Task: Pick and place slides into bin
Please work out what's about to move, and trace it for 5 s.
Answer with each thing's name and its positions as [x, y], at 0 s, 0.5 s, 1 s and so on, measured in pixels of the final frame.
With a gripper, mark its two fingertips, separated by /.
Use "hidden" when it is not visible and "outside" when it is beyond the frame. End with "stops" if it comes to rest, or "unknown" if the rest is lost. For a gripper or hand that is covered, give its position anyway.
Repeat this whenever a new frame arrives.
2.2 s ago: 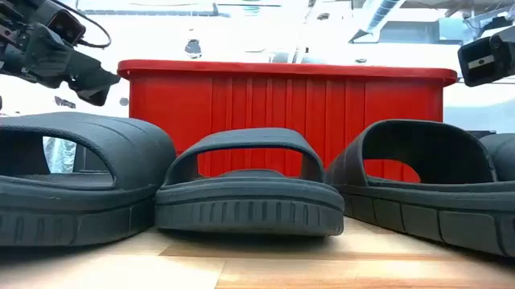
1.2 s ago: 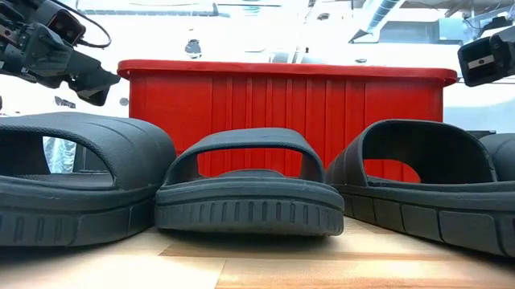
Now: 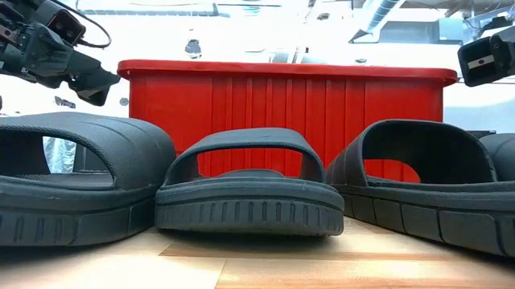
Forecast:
robot's left gripper: [118, 82]/[100, 70] [118, 82]/[100, 70] [118, 82]/[100, 70] [118, 82]/[100, 70] [118, 82]/[100, 70] [118, 82]/[100, 70] [123, 85]/[108, 72] [102, 25]/outside outside outside outside

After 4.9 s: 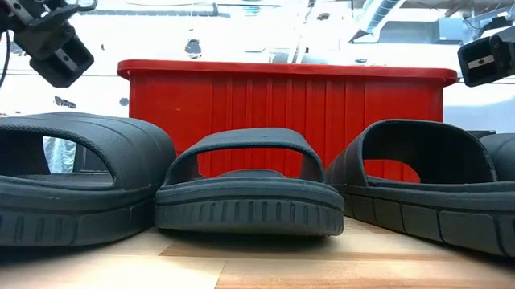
robot's left gripper: [78, 4]/outside outside outside [116, 3]/outside [92, 90]/[60, 58] [82, 113]/[48, 85] [92, 113]/[62, 85] [75, 137]/[37, 108] [70, 161]/[30, 133] [44, 144]/[40, 142] [29, 143]/[28, 143]

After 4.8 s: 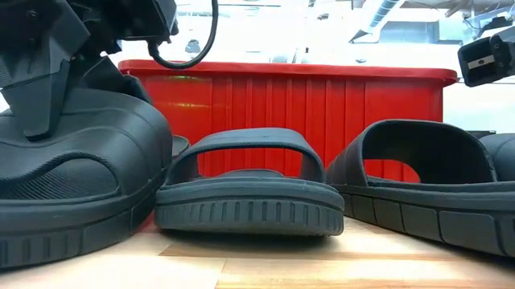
black slide sandal: [74, 175] [77, 167] [86, 83] [99, 21] hidden hidden [221, 4] [253, 18] hidden hidden hidden
robot's left gripper: [38, 144]/[36, 143] [29, 116]/[28, 115] [48, 28]/[48, 27] outside outside outside outside [242, 30]/[242, 30] [236, 84]/[236, 84] [242, 110]/[242, 110] [243, 112]/[243, 112]

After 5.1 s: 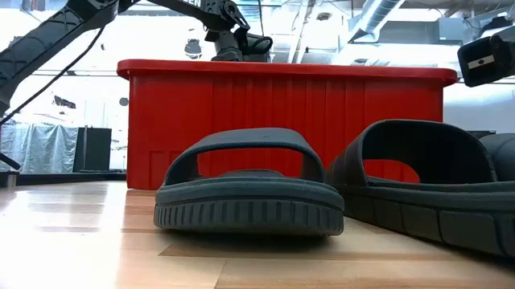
robot's left gripper: [241, 115]/[241, 115] [250, 119]/[250, 119] [252, 122]/[252, 122] [249, 154]/[249, 154] [251, 159]/[250, 158] [249, 164]/[248, 162] stops

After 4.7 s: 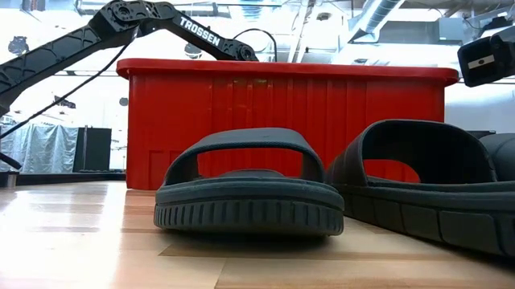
robot's left gripper: [248, 166]/[245, 163] [247, 166]/[244, 163] [248, 154]/[245, 152] [244, 153]/[241, 152] [244, 153]/[241, 152] [244, 153]/[241, 151] [242, 152]/[238, 153] [244, 151]/[240, 152] [252, 127]/[249, 128] [250, 122]/[245, 121] [246, 82]/[242, 78]

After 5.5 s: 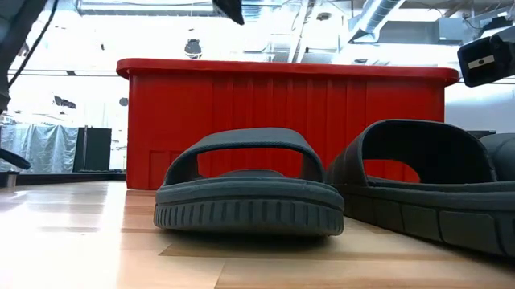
robot's left gripper: [241, 21]/[238, 7] [249, 23]/[243, 7] [239, 50]/[232, 35] [200, 9]/outside [190, 1]/outside outside outside outside outside outside outside
robot's right gripper: outside outside outside outside outside outside outside outside outside outside/[507, 11] outside

